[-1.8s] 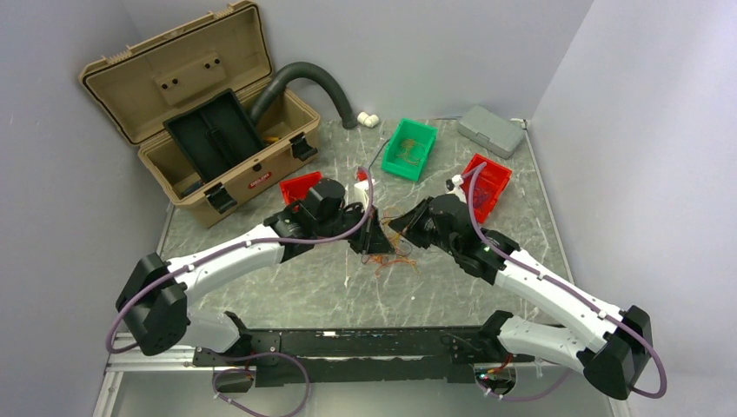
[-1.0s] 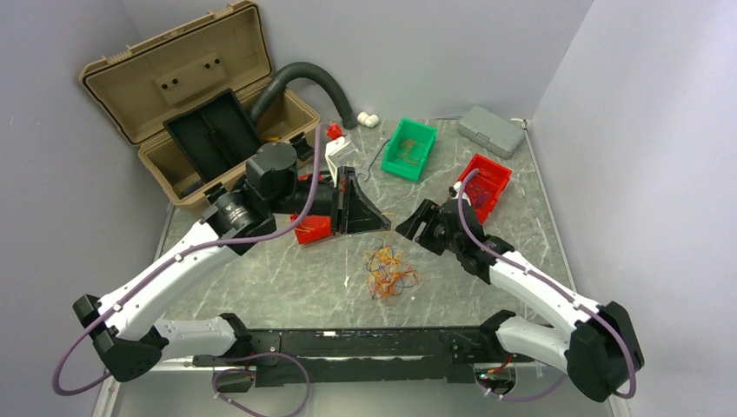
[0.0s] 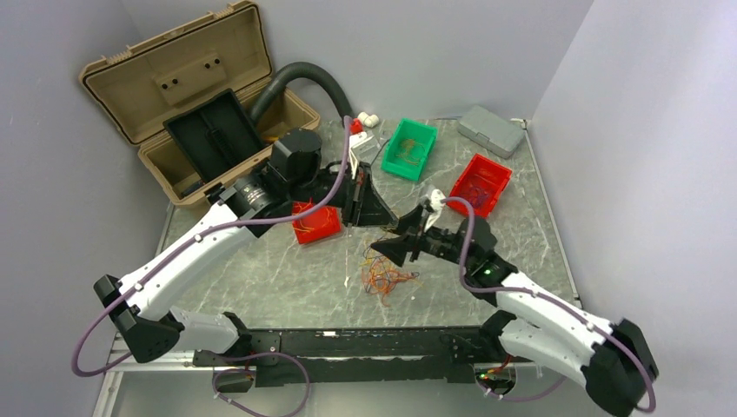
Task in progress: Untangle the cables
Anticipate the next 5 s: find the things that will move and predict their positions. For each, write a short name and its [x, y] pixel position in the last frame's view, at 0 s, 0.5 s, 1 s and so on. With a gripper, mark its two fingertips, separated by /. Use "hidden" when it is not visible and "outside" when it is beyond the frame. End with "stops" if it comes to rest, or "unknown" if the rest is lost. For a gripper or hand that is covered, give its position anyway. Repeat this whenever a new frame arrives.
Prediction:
yellow cable: [379, 253] [369, 187] [332, 167] [308, 168] [306, 194] [307, 201] [308, 200] [309, 212] [309, 212] hidden hidden
orange cable: [383, 278] [389, 273] [398, 271] [404, 270] stops
orange cable: [386, 279] [389, 274] [398, 271] [404, 270] stops
dark purple cable: [380, 270] [394, 268] [402, 272] stops
yellow cable: [379, 271] [391, 270] [414, 269] [430, 268] stops
robot's left gripper: [397, 221]/[397, 221] [338, 139]/[338, 139] [295, 133]/[295, 133] [311, 152]/[311, 152] [314, 170]/[314, 170] [313, 156]/[313, 156] [312, 160]/[312, 160] [309, 197]/[309, 197] [309, 220]/[315, 220] [317, 198]/[345, 203] [319, 207]/[347, 218]
robot's right gripper: [371, 244]/[380, 226] [399, 239]/[402, 239] [455, 247]/[463, 251] [432, 228]/[463, 236] [429, 226]/[460, 231] [429, 224]/[461, 229] [429, 225]/[460, 229] [426, 225]/[457, 229] [426, 226]/[458, 230] [426, 246]/[454, 249] [422, 246]/[435, 248]

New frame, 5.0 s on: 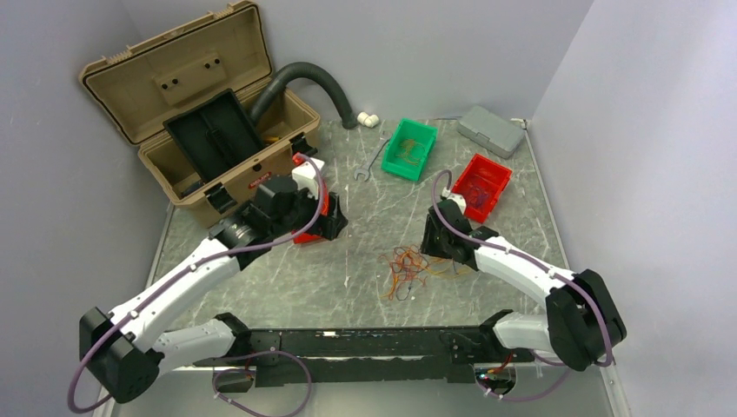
orange cable: [404, 270] [404, 270] [403, 269] [400, 263] [393, 242] [393, 242] [390, 247] [386, 251] [382, 255] stops
orange cable: [404, 270] [404, 270] [403, 269] [400, 263] [394, 243] [394, 244] [391, 249] [386, 253] stops
dark purple cable: [407, 274] [407, 274] [406, 274] [403, 271] [396, 257] [392, 258] [387, 263] [383, 267] [389, 269] stops
yellow cable: [434, 268] [432, 266] [430, 264] [426, 258] [413, 243] [412, 246] [408, 252] [405, 257] stops
robot's left gripper: [318, 209]/[346, 220] [325, 225]/[349, 239] [328, 223]/[351, 238] [330, 222]/[353, 237] [342, 228]/[363, 245] [363, 238]/[381, 257] [373, 217]/[392, 238] [389, 215]/[389, 215] [381, 216]/[381, 216] [374, 219]/[389, 235] [393, 227]/[412, 243]
robot's right gripper: [423, 246]/[433, 248] [423, 236]/[439, 237] [416, 237]/[432, 237] [413, 228]/[413, 228] [413, 211]/[413, 211] [406, 215]/[406, 215] [400, 219]/[401, 219] [398, 222]/[398, 222] [401, 239]/[415, 237] [405, 235]/[427, 231] [438, 224]/[465, 228]

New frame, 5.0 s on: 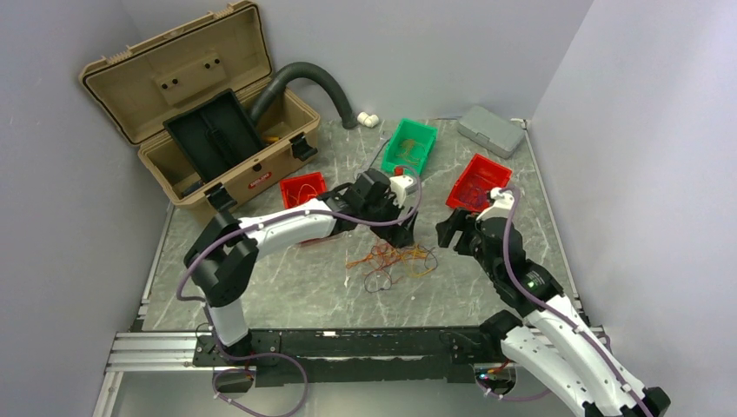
dark purple cable: [395, 268] [395, 268] [395, 268] [395, 268] [395, 268] [395, 268] [395, 268] [394, 270] [390, 272] [385, 274] [381, 278]
robot's left gripper: [394, 227]/[413, 243] [409, 244]/[413, 246] [392, 224]/[392, 224] [371, 212]/[386, 235] [382, 216]/[384, 246] [395, 217]/[393, 240] [410, 231]/[407, 244] [412, 240]/[411, 241] [407, 247]/[407, 247] [400, 242]/[400, 242] [387, 239]/[387, 239]
robot's right gripper: [439, 224]/[466, 228] [442, 222]/[469, 227] [427, 237]/[453, 240] [427, 235]/[453, 237] [433, 227]/[459, 229] [434, 226]/[462, 228] [434, 225]/[463, 226] [439, 225]/[468, 226] [437, 232]/[465, 234] [427, 242]/[453, 244] [404, 248]/[425, 243]

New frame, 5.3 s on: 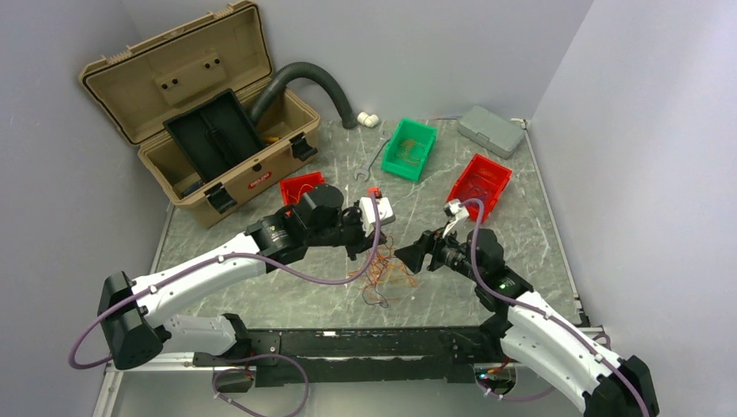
orange cable: [378, 267] [370, 262] [361, 251] [357, 237] [348, 240] [334, 250] [347, 250] [353, 242] [359, 234] [362, 230] [356, 247]
orange cable: [380, 271] [371, 266] [362, 257] [359, 247] [352, 248] [336, 256] [351, 258] [374, 258] [398, 259] [411, 258] [385, 271]
dark purple cable: [379, 281] [371, 277] [372, 266] [384, 251] [372, 250] [342, 258] [356, 261] [375, 256] [393, 249] [402, 247] [377, 260]
yellow cable: [393, 272] [383, 272] [382, 268] [397, 261] [392, 259] [368, 260] [363, 262] [376, 260] [389, 257] [395, 257] [378, 266]
robot's left gripper: [386, 240]/[386, 240] [383, 240]/[383, 240] [357, 213]/[357, 213] [325, 202]/[325, 202] [323, 201]/[323, 201] [336, 214]/[336, 214] [350, 218]/[350, 218] [348, 208]/[348, 208] [265, 188]/[265, 188] [257, 198]/[257, 198] [311, 200]/[311, 200]
robot's right gripper: [395, 251]/[413, 242] [377, 268]/[390, 256] [409, 251]/[410, 251] [448, 239]/[449, 239] [437, 243]/[442, 244] [385, 251]/[407, 238] [356, 258]/[370, 236] [354, 252]/[355, 252] [423, 242]/[424, 243] [456, 247]/[456, 248] [425, 253]/[447, 256]

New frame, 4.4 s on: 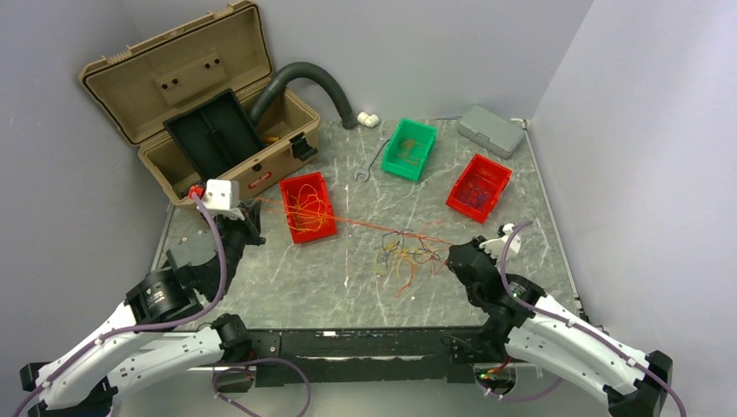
orange cable: [363, 228] [357, 245] [351, 262] [353, 256] [340, 238] [295, 178] [298, 185] [344, 200] [358, 213] stops
orange cable: [415, 257] [389, 270] [363, 282] [359, 282] [349, 285] [360, 253] [366, 248] stops
dark purple cable: [405, 245] [380, 259] [354, 272] [354, 273] [358, 275] [382, 261] stops
yellow cable: [397, 256] [380, 265] [363, 275] [363, 277] [364, 285] [354, 300] stops
robot's left gripper: [257, 198]/[257, 198] [301, 198]/[301, 198] [340, 210]/[340, 210] [352, 197]/[352, 197] [351, 148]/[351, 148] [255, 87]/[255, 87] [298, 125]/[298, 125] [334, 149]/[334, 149] [358, 158]/[358, 158] [362, 159]/[362, 159] [363, 162]/[363, 162]
robot's right gripper: [455, 247]/[455, 247] [431, 252]/[450, 256] [388, 261]/[412, 247] [350, 243]/[367, 217] [329, 254]/[341, 233] [389, 255]/[395, 253] [430, 236]/[446, 237] [392, 254]/[416, 238] [389, 253]/[411, 231] [357, 246]/[375, 219] [340, 239]/[354, 209]

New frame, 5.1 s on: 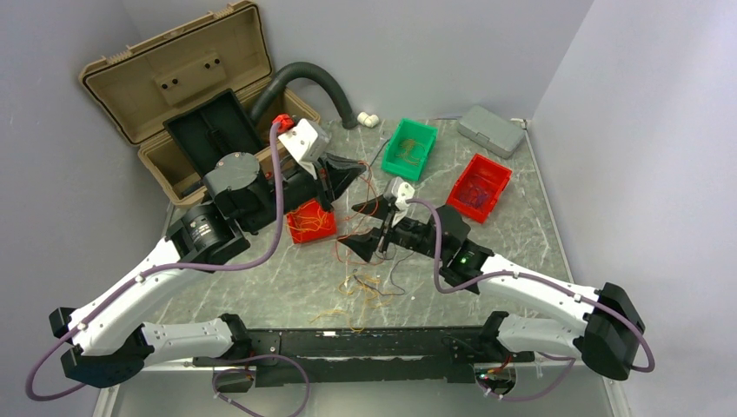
orange cable: [358, 219] [358, 220] [362, 227] [363, 228] [374, 201] [385, 173] [397, 145] [408, 118] [418, 121] [417, 136] [410, 149]
robot's left gripper: [365, 165]/[365, 165] [350, 165]/[350, 165] [365, 178]/[365, 178] [369, 188]/[369, 188] [315, 150]/[315, 150] [330, 176]/[330, 176] [370, 162]/[370, 162] [383, 126]/[383, 126] [389, 143]/[404, 138] [361, 131]/[381, 127] [348, 139]/[370, 136]
robot's right gripper: [337, 237]/[351, 208] [362, 251]/[379, 218] [349, 257]/[360, 222] [338, 233]/[341, 224] [344, 217]/[344, 217] [362, 176]/[363, 175] [395, 116]/[395, 116] [413, 87]/[413, 87] [420, 81]/[421, 81] [419, 114]/[419, 114] [400, 138]/[400, 138]

